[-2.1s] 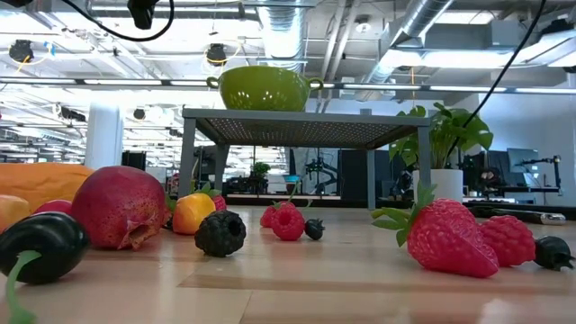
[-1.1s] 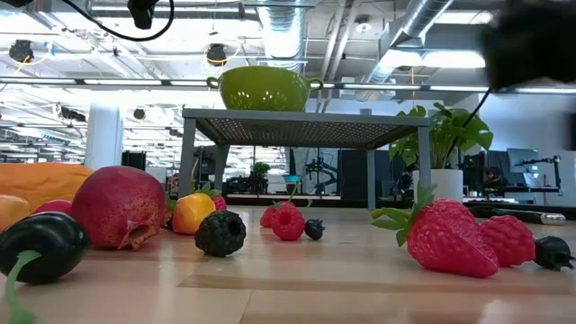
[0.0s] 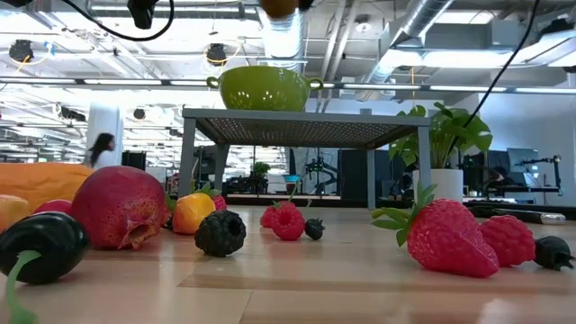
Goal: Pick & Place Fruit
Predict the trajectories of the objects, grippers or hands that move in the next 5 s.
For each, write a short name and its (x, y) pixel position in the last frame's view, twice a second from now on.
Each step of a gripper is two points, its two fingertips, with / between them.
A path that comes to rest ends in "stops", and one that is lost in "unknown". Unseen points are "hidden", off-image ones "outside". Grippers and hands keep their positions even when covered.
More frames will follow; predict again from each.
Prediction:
brown kiwi: (279, 3) (278, 53) (284, 61) (287, 68) stops
long orange papaya: (38, 187) (38, 187) (38, 187) (38, 187) (38, 187) (38, 187) (38, 187) (38, 187) (38, 187) (38, 187) (55, 186)
robot's left gripper: outside outside outside outside outside outside outside outside (105, 36)/outside (2, 150)/outside (18, 219)/outside
robot's right gripper: outside (260, 44)/(263, 54) (262, 47)/(266, 61) (268, 23)/(271, 47) outside/(384, 12) (474, 66)/(448, 90) stops

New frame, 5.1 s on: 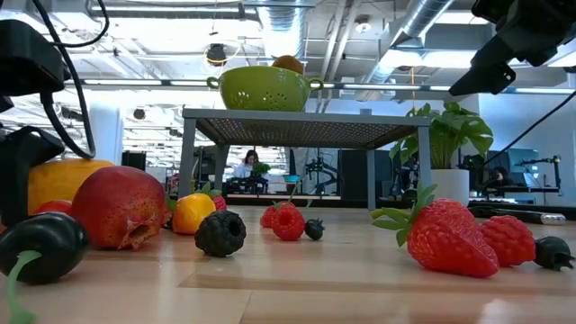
red-orange peach: (4, 217) (0, 217) (33, 115) hidden hidden (241, 44) hidden hidden hidden hidden hidden
long orange papaya: (59, 185) (59, 186) (50, 188) stops
robot's left gripper: (15, 222)/outside (8, 222)/outside outside outside outside (247, 34)/(250, 28) (254, 55)/(258, 50) (253, 57)/(258, 49) (257, 24)/(253, 1) (165, 19)/outside outside

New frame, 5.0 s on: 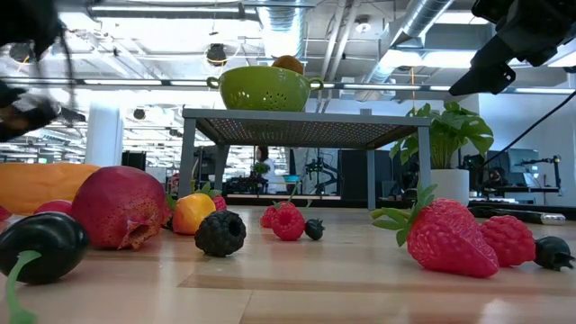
red cherries: (2, 214) (2, 214) (2, 214) (2, 214) (2, 214) hidden hidden hidden hidden hidden (261, 11)
robot's left gripper: outside outside outside outside outside outside outside outside outside outside (262, 23)/(262, 23)

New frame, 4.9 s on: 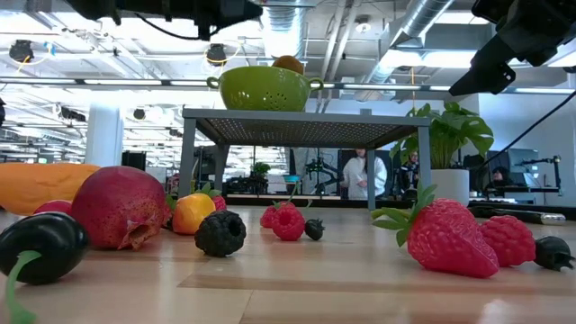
red cherries: (261, 3) (260, 42) (259, 53) (258, 64) hidden hidden hidden hidden hidden hidden hidden
long orange papaya: (47, 188) (47, 188) (47, 188) (47, 188) (47, 188) (47, 188) (47, 188) (47, 188) (45, 188) (37, 189) (33, 189)
robot's left gripper: (263, 11)/(263, 11) (256, 54)/(256, 54) (252, 68)/(252, 68) (251, 68)/(252, 67) (238, 64)/(245, 63) outside (183, 44)/(138, 24) (154, 153)/(108, 159) (134, 182)/(90, 191) (123, 207)/(82, 218) (128, 206)/(88, 215)

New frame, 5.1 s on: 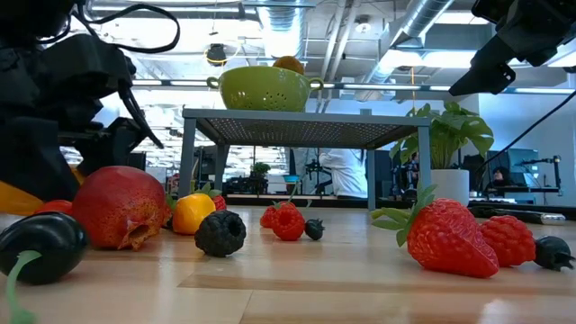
robot's left gripper: (129, 204)/(91, 212) (132, 223)/(102, 231) (160, 98)/(136, 88) outside (247, 48)/(253, 44) (252, 61)/(258, 58) (249, 43)/(257, 36) (224, 4)/outside (169, 115)/(148, 108) (162, 162)/(144, 164) (156, 206)/(142, 213)

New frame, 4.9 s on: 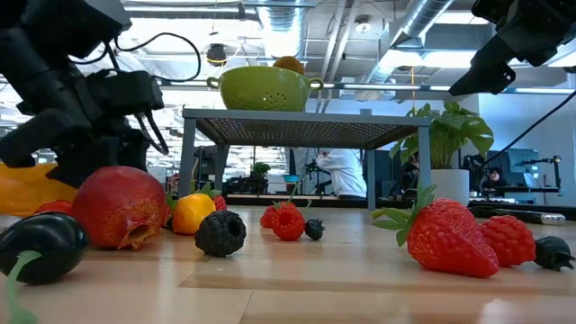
robot's left gripper: (156, 204)/(141, 211) (153, 209)/(138, 217) (150, 211)/(140, 216) (158, 188)/(149, 188) outside (248, 21)/(252, 15) (257, 54)/(263, 50) (254, 23)/(258, 9) (212, 43)/(194, 26) (163, 131)/(140, 127) (127, 194)/(106, 196)

